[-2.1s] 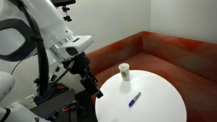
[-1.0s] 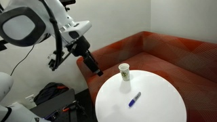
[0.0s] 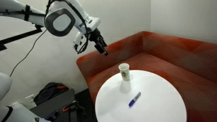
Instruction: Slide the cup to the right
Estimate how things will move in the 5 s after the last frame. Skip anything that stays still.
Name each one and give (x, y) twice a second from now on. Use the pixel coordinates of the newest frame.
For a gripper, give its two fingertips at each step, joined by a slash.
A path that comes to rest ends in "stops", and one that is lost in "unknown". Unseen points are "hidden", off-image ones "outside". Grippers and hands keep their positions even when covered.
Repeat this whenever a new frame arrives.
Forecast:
gripper: (108, 54)/(106, 46) (109, 54)/(107, 46) (109, 60)/(109, 51) (109, 65)/(109, 56) (113, 68)/(114, 60) (116, 69)/(117, 62) (118, 72)/(119, 65) (121, 74)/(122, 66) (122, 75)/(123, 67) (124, 75)/(125, 68) (125, 75)/(125, 69)

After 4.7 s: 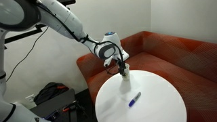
white patterned paper cup: (125, 72) (125, 72) (125, 72) (125, 72) (125, 72) (125, 74) (124, 76) (123, 80) (122, 82) stops
gripper: (125, 75)/(125, 68) (125, 75)/(126, 70) (126, 74)/(126, 72) (126, 73)/(126, 72) (125, 74)/(125, 73) (125, 75)/(125, 74) (124, 78)/(125, 77) (123, 82)/(123, 81) (120, 85)/(120, 84) (118, 85)/(120, 79) (113, 82)/(116, 72)

